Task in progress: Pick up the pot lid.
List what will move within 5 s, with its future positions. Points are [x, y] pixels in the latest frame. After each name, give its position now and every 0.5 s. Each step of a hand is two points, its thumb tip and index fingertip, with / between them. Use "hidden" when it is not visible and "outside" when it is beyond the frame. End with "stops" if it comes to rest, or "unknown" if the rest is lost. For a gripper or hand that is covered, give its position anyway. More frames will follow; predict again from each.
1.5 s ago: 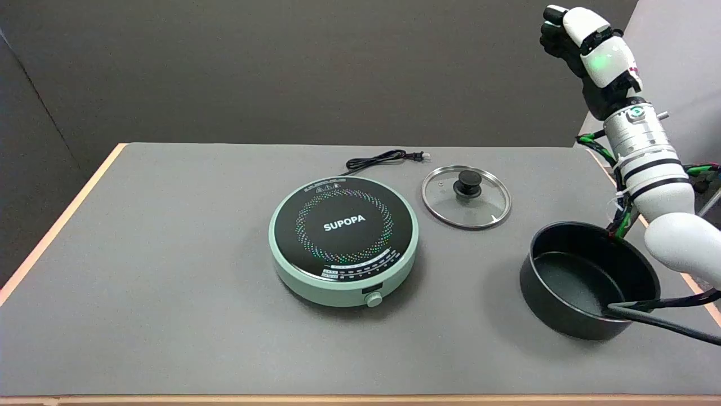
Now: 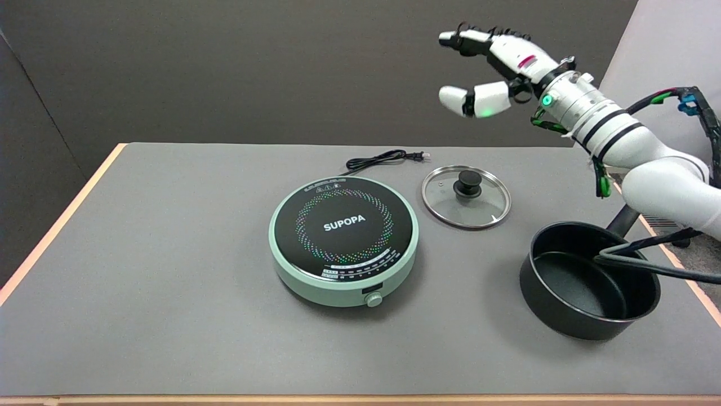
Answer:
white robot hand: [442, 95]/[439, 39] [452, 123]/[444, 69] [463, 150]/[449, 99] [474, 178]/[454, 129] [468, 180]/[450, 131] [462, 183]/[448, 140] [459, 189]/[446, 150] [462, 193]/[451, 162] [464, 194]/[455, 172] [465, 193]/[459, 180] [465, 193]/[460, 182]

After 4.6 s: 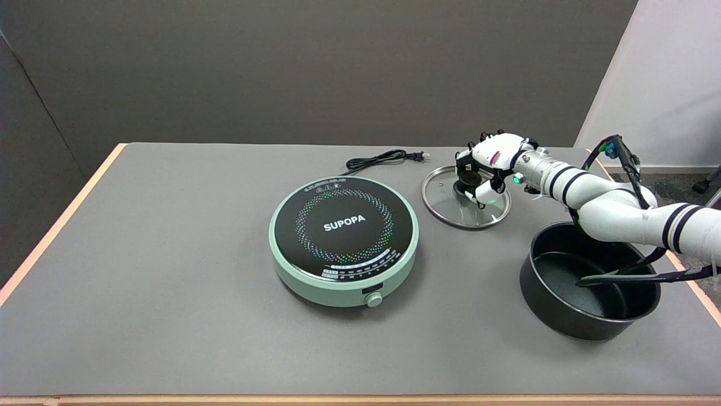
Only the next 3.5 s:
glass pot lid: [466, 196] [467, 197] [467, 197] [466, 193] [471, 174] [476, 160] [480, 149] [486, 139]
white robot hand: [465, 193]/[460, 182] [464, 193]/[461, 182] [464, 193]/[462, 183] [464, 191]/[462, 180] [467, 178]/[469, 165] [484, 167]/[475, 149] [491, 157]/[480, 138] [498, 148]/[488, 127]

